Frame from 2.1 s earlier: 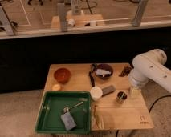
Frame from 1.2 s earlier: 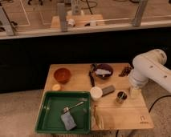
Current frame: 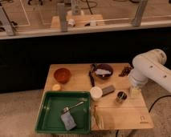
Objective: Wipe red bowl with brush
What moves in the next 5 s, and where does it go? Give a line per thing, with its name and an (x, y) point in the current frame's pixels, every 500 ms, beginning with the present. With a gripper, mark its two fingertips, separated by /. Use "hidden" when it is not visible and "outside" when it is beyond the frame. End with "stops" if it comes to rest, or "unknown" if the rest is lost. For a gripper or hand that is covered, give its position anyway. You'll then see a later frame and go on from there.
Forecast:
robot's right gripper: (132, 98)/(127, 79) (119, 89)/(114, 71) (103, 79)/(99, 63) (96, 78)/(91, 63) (94, 80)/(89, 65) (94, 86)/(91, 72) (94, 86)/(90, 72) (90, 83)/(89, 70) (88, 83)/(88, 71) (87, 85)/(88, 73) (90, 86)/(91, 74)

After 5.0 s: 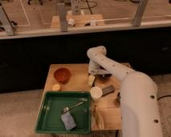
black-handled dish brush: (92, 74) (92, 74) (92, 74) (90, 74) (85, 75) (90, 71) (92, 69) (90, 69) (84, 72) (82, 74) (83, 76)
robot's right gripper: (90, 86)/(91, 74) (91, 86)/(93, 74) (90, 85)/(93, 74) (90, 81)/(91, 77) (90, 78)/(90, 77) (90, 72)/(90, 72) (90, 69)/(90, 68) (89, 69)/(89, 68) (86, 73)/(86, 73) (86, 77)/(86, 76) (87, 81)/(89, 77)

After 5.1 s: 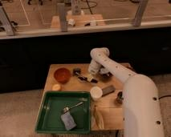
black-handled dish brush: (84, 77) (84, 77) (86, 78) (86, 78) (86, 78) (86, 78) (87, 77) (91, 73) (93, 69) (92, 66) (86, 62)
robot's right gripper: (88, 82)/(89, 77) (87, 84)/(91, 74) (88, 84)/(92, 74) (86, 84)/(90, 73) (84, 86)/(88, 75) (86, 84)/(88, 78) (88, 80)/(89, 79) (93, 75)/(93, 74) (92, 70)/(92, 69) (91, 67)/(91, 66) (88, 62)/(88, 62)

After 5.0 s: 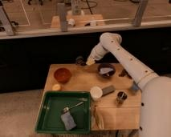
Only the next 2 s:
black-handled dish brush: (86, 62) (84, 61) (82, 61) (81, 60) (77, 64)
robot's right gripper: (88, 62)/(88, 62) (83, 61)/(83, 60) (83, 61)/(83, 60) (83, 61)/(83, 60) (80, 63)/(80, 62)

